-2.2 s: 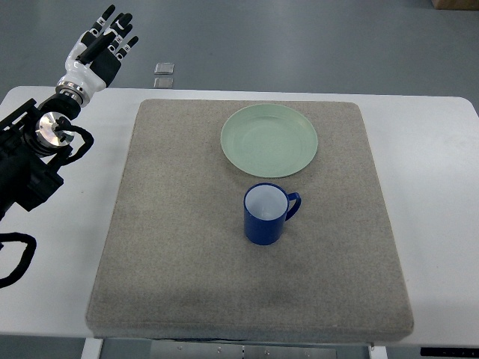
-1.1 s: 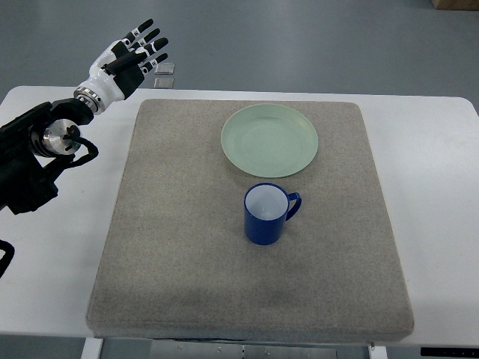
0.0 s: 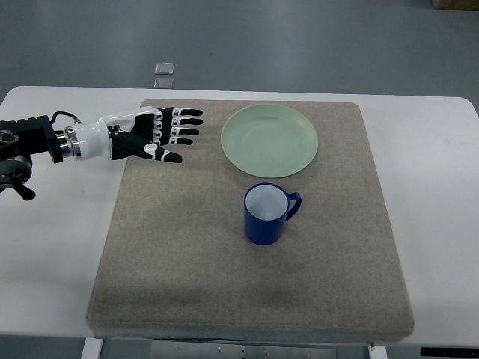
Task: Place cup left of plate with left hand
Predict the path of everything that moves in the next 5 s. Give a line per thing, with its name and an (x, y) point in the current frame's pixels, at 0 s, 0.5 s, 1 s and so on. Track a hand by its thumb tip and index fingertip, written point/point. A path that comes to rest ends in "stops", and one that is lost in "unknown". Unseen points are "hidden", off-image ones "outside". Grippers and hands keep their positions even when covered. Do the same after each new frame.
black and white robot hand: (180, 159)/(201, 113) (190, 170)/(212, 123) (196, 182)/(221, 135) (213, 204)/(242, 154) (226, 216)/(255, 166) (237, 225)/(267, 175) (248, 231)/(278, 182) (251, 230)/(280, 181) (255, 229)/(282, 180) (258, 234)/(286, 185) (261, 229)/(286, 183)

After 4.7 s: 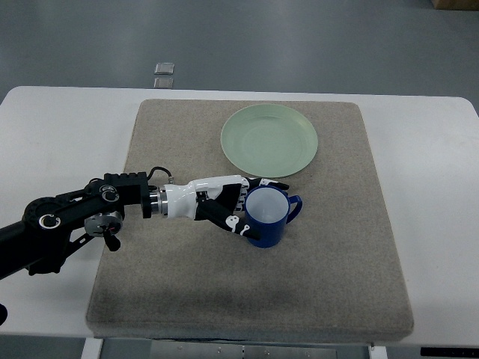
blue mug with white interior: (269, 216) (268, 208) (266, 199) (251, 180) (215, 145) (178, 120) (164, 117) (163, 118) (168, 125) stops
black and white robot hand: (260, 236)/(288, 187) (261, 224)/(284, 180) (263, 211)/(280, 173) (252, 189)/(261, 155) (221, 153)/(220, 119) (187, 126)/(179, 94) (173, 123)/(164, 93) (172, 125)/(162, 94) (180, 126)/(168, 84) (183, 115)/(171, 68) (164, 83)/(148, 46)

